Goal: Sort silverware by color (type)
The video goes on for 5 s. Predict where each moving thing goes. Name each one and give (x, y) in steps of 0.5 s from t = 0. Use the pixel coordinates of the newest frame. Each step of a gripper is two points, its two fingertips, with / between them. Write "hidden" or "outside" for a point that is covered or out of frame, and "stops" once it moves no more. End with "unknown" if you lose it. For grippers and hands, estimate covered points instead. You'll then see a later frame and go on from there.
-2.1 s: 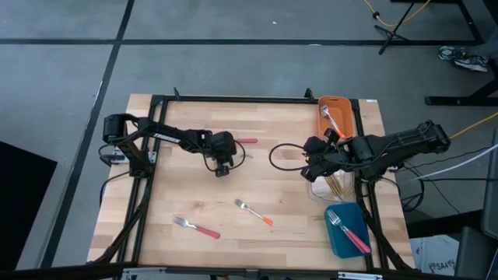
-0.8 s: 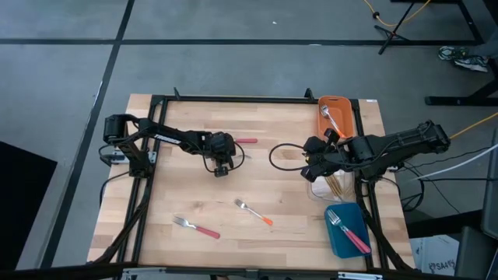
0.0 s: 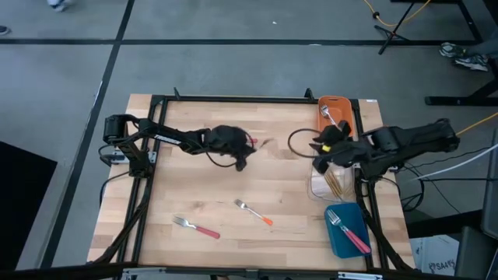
orange-handled fork: (257, 149) (260, 126) (261, 146) (264, 151) (267, 156) (267, 156) (267, 155) (267, 155) (268, 155) (269, 156) hidden
robot's left gripper: (256, 151)/(256, 151) (261, 128)/(261, 128) (262, 147)/(262, 147) (266, 152)/(266, 152) (268, 157)/(268, 157) stops
robot's right gripper: (310, 145)/(313, 141) (291, 138)/(293, 133) (268, 142)/(269, 137) (266, 152)/(266, 146) (269, 156)/(269, 150) (270, 157)/(269, 151) (264, 158)/(264, 152) (264, 157)/(264, 154) (264, 156)/(264, 155) (265, 153)/(265, 153) (293, 119)/(293, 119)

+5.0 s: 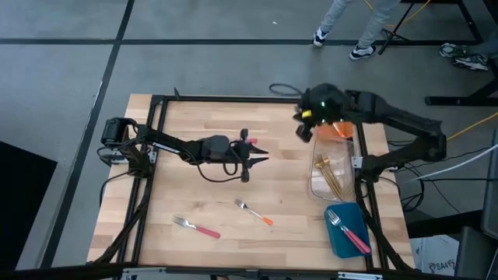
orange-handled fork: hidden (331, 93) (329, 90) (331, 102) (331, 113) (331, 120) stops
robot's right gripper: (293, 119)/(293, 119) (324, 95)/(324, 95) (333, 97)/(333, 97) (338, 110)/(338, 110) (331, 118)/(331, 118) (331, 122)/(331, 122) (330, 122)/(331, 121) (329, 122)/(332, 121) (329, 122)/(332, 121) (331, 120)/(334, 118) (334, 107)/(337, 106)

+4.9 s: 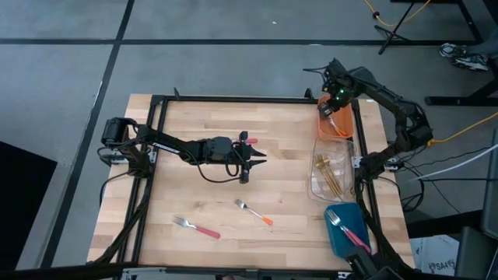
robot's left gripper: (266, 156)/(266, 161) (266, 156)/(266, 160) (254, 152)/(254, 156) (228, 143)/(228, 148) (221, 142)/(222, 146) (220, 145)/(221, 150) (217, 151)/(218, 154) stops
robot's right gripper: (333, 110)/(336, 108) (330, 107)/(333, 105) (291, 110)/(293, 107) (263, 112)/(265, 108) (241, 119)/(242, 115) (234, 131)/(236, 126) (234, 137)/(236, 131) (235, 139)/(237, 133) (242, 142)/(243, 136) (250, 144)/(252, 138) (251, 144)/(252, 142)

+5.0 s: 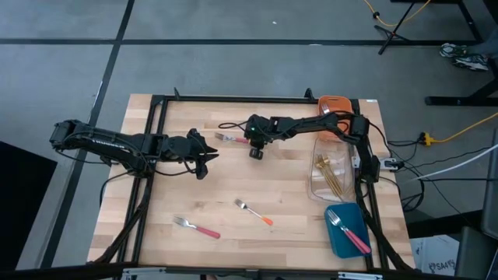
pink-handled fork: (236, 139) (246, 149) (249, 164) (252, 179) (254, 194) (252, 192) stops
robot's right gripper: (251, 144)/(252, 142) (260, 155)/(260, 153) (267, 176)/(267, 173) (271, 194)/(271, 192) (270, 196)/(271, 191) (264, 195)/(264, 189) (249, 196)/(249, 190) (250, 193)/(250, 187) (252, 194)/(252, 188) (252, 192)/(252, 191) (253, 193)/(253, 192)

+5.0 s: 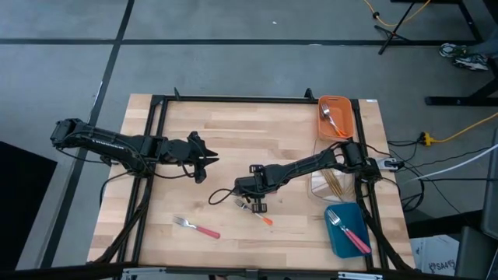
pink-handled fork: (255, 190) (269, 187) (298, 198) (336, 234) hidden hidden hidden hidden hidden hidden hidden
robot's right gripper: (253, 193)/(253, 192) (264, 190)/(264, 190) (296, 197)/(296, 197) (327, 225)/(327, 224) (351, 233)/(351, 232) (351, 228)/(352, 228) (348, 226)/(349, 226) (345, 228)/(347, 227) (345, 228)/(347, 227) (346, 230)/(350, 227) (345, 232)/(351, 227)

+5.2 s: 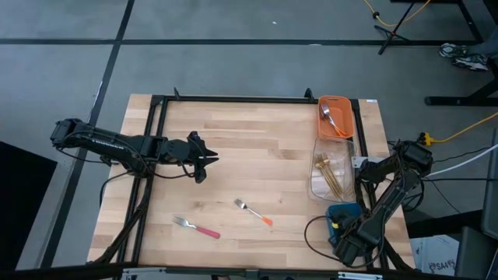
robot's right gripper: (347, 233)/(354, 228) (353, 231)/(359, 226) (339, 233)/(346, 227) (305, 215)/(310, 208) (263, 196)/(266, 188) (246, 203)/(249, 196) (246, 208)/(249, 201) (245, 213)/(248, 206) (246, 212)/(249, 205) stops

